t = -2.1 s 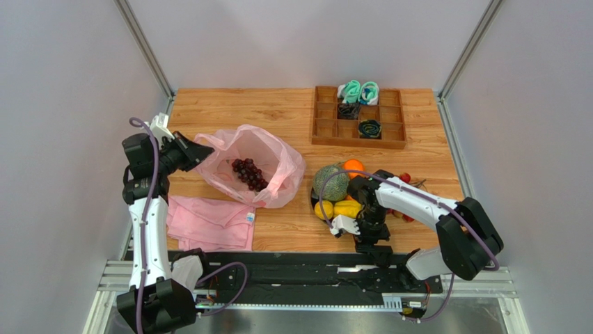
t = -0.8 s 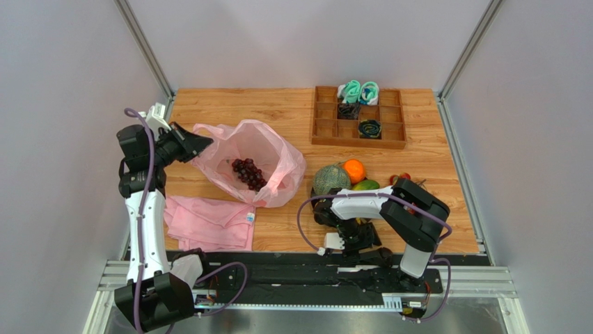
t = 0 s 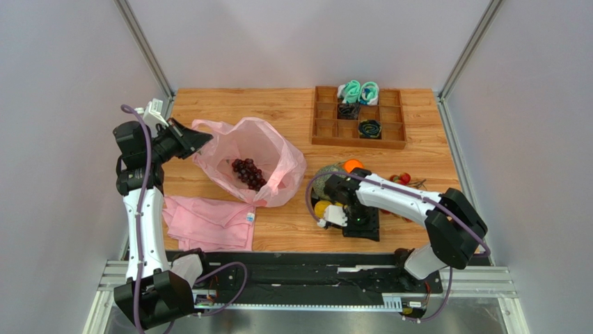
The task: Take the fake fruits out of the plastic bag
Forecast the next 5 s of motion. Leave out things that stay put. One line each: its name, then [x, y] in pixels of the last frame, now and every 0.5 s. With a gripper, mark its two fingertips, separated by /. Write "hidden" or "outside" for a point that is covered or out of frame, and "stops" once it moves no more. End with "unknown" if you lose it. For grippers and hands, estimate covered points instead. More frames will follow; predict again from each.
pink plastic bag: [251, 162] [251, 162] [250, 164] [250, 164] [249, 165] [252, 164] [256, 163] [269, 168] [259, 167] [245, 183] [240, 188]
dark purple grapes: [249, 174] [249, 174] [249, 174] [249, 174] [249, 174] [250, 174] [252, 175] [258, 178] [262, 185] [252, 177] [249, 175]
robot's left gripper: [211, 135]/[211, 135] [211, 136]/[211, 136] [211, 141]/[211, 141] [212, 142]/[212, 142] [212, 147]/[212, 147] [211, 138]/[211, 138] [199, 130]/[214, 132] [314, 115]/[315, 145] [371, 195]/[360, 217] [393, 215]/[403, 224] [398, 239]/[395, 253]
robot's right gripper: [378, 240]/[378, 228] [390, 240]/[399, 223] [400, 233]/[402, 213] [418, 235]/[412, 209] [406, 240]/[397, 216] [406, 201]/[405, 173] [411, 235]/[416, 214] [398, 160]/[414, 151] [433, 136]/[458, 135] [442, 145]/[469, 150] [442, 147]/[468, 155]

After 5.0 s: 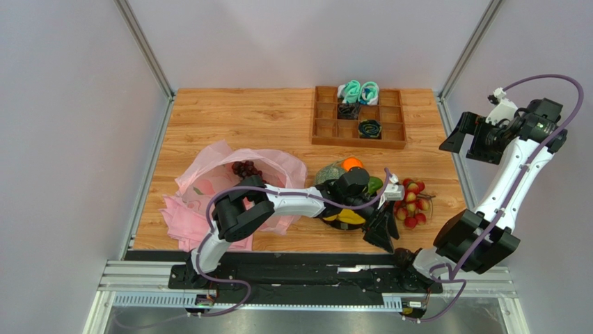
robot's left gripper: [399, 240]/[395, 253] [406, 242]/[397, 258] [410, 243]/[397, 261] [411, 243]/[395, 261] [411, 244]/[396, 258] [410, 244]/[399, 253] [408, 246]/[387, 261] [408, 243]/[391, 256] [411, 245]/[392, 257] [393, 254]/[375, 265] [395, 249]/[377, 261]
robot's right gripper: [442, 147]/[468, 155] [436, 153]/[461, 161] [431, 159]/[455, 167] [427, 161]/[451, 170] [427, 161]/[451, 171] [427, 160]/[450, 169] [429, 159]/[453, 167] [431, 156]/[454, 164] stops

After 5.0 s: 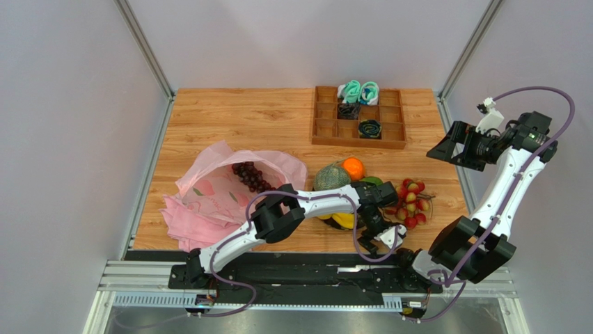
pink plastic bag: [239, 188] [239, 188] [240, 188] [242, 189] [243, 190] [247, 191] [249, 192] [249, 195] [249, 196] [251, 198] [251, 201]
dark purple grapes: [252, 178] [252, 178] [253, 179] [256, 183] [257, 184] [254, 181] [257, 183] stops
orange: [352, 169] [352, 169] [355, 169] [362, 169] [390, 165] [400, 160] [392, 156] stops
yellow lemon: [324, 210] [324, 210] [322, 208] [318, 201] [317, 200] stops
green-orange mango: [365, 188] [365, 188] hidden hidden hidden [362, 200] stops
dark round mangosteen: [402, 255] [402, 255] [402, 255] [402, 255] [402, 255] [402, 255] [402, 255] [402, 255] [402, 255] [402, 255] [388, 255]
robot's left gripper: [396, 249]/[377, 261] [411, 243]/[387, 256] [420, 253]/[398, 266] [423, 255]/[401, 265] [426, 252]/[405, 261] [425, 231]/[401, 242] [384, 138]/[390, 154] [299, 123]/[315, 144] [271, 144]/[289, 164] [269, 149]/[286, 170] [264, 154]/[281, 174]
robot's right gripper: [429, 154]/[451, 161] [426, 158]/[448, 165] [426, 158]/[448, 164] [426, 157]/[447, 164] [425, 156]/[446, 162] [443, 138]/[468, 145] [437, 139]/[465, 132] [399, 228]/[406, 207] [408, 241]/[402, 218] [408, 250]/[393, 226] [393, 251]/[377, 227]

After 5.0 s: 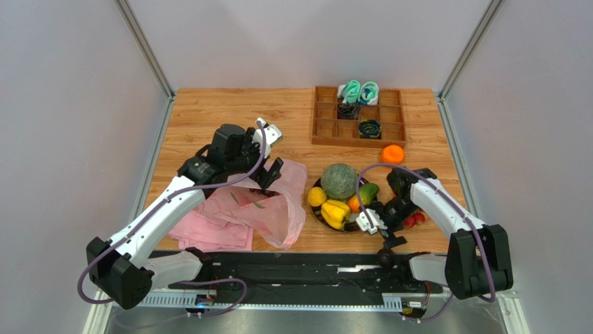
dark round mangosteen: [386, 255] [378, 256] hidden hidden hidden hidden hidden hidden hidden [354, 220] [354, 220]
robot's left gripper: [263, 155]/[281, 175] [264, 156]/[281, 176] [258, 157]/[275, 180] [255, 160]/[271, 183] [255, 160]/[271, 183] [255, 161]/[271, 184] [254, 160]/[270, 183] [256, 159]/[271, 182] [258, 155]/[273, 178] [259, 150]/[275, 173] [251, 138]/[269, 158]
robot's right gripper: [384, 249]/[367, 225] [373, 237]/[358, 213] [392, 251]/[374, 233] [391, 259]/[369, 240] [389, 263]/[368, 250] [368, 245]/[358, 236] [367, 247]/[356, 237] [358, 235]/[350, 224] [363, 234]/[349, 211] [368, 177]/[377, 153] [388, 154]/[408, 143]

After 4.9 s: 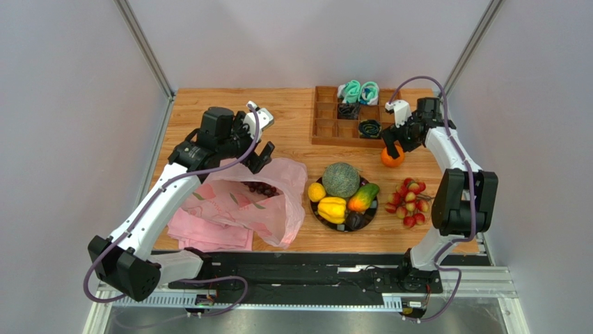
orange: [392, 155] [393, 156] [387, 160] [371, 172] [360, 183] [357, 196] stops
green netted melon: [341, 180] [341, 180] [341, 180] [337, 182] [331, 188] stops
yellow lemon: [316, 192] [316, 192] [316, 192] [313, 196] [309, 204] stops
yellow bell pepper: [332, 210] [332, 210] [332, 210] [331, 213] [329, 219] stops
green-orange mango: [363, 197] [363, 197] [363, 197] [362, 200] [358, 207] [356, 220] stops
dark round mangosteen: [354, 220] [354, 220] [354, 220] [354, 222] [352, 228] [347, 241] [345, 256] [348, 256] hidden hidden hidden
robot's left gripper: [253, 139]/[271, 159] [251, 136]/[269, 156] [252, 136]/[270, 156] [252, 137]/[269, 156] [252, 137]/[270, 157] [254, 137]/[271, 157] [255, 138]/[272, 157] [256, 138]/[273, 157] [241, 146]/[261, 167] [233, 155]/[253, 173] [233, 156]/[253, 175]
robot's right gripper: [389, 153]/[408, 141] [383, 158]/[404, 150] [378, 162]/[394, 155] [362, 178]/[373, 170] [356, 183]/[366, 173] [353, 204]/[362, 192] [362, 193]/[375, 178] [358, 230]/[357, 200] [362, 274]/[344, 254] [353, 266]/[347, 258] [368, 265]/[354, 242]

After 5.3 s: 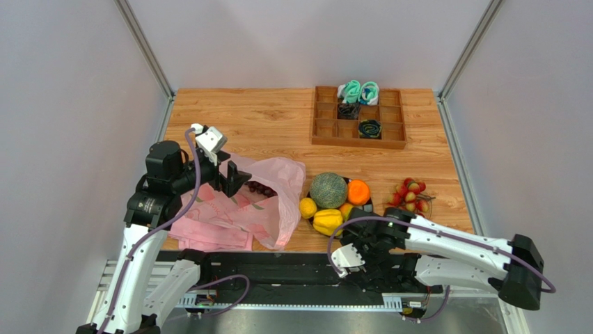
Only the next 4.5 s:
red lychee bunch: [409, 203] [409, 203] [409, 203] [409, 203] [409, 203] [409, 203] [408, 203] [407, 203] [399, 181] [380, 178]
robot's left gripper: [231, 156]/[251, 174] [225, 155]/[246, 172] [225, 155]/[246, 172] [226, 155]/[246, 172] [226, 156]/[246, 172] [227, 155]/[247, 172] [230, 153]/[249, 168] [233, 150]/[252, 164] stops
robot's right gripper: [378, 268]/[362, 246] [376, 263]/[364, 248] [372, 259]/[365, 251] [363, 246]/[359, 236] [357, 239]/[352, 225] [359, 237]/[352, 215] [387, 214]/[393, 189] [405, 202]/[416, 190] [404, 179]/[410, 172] [375, 174]/[381, 165]

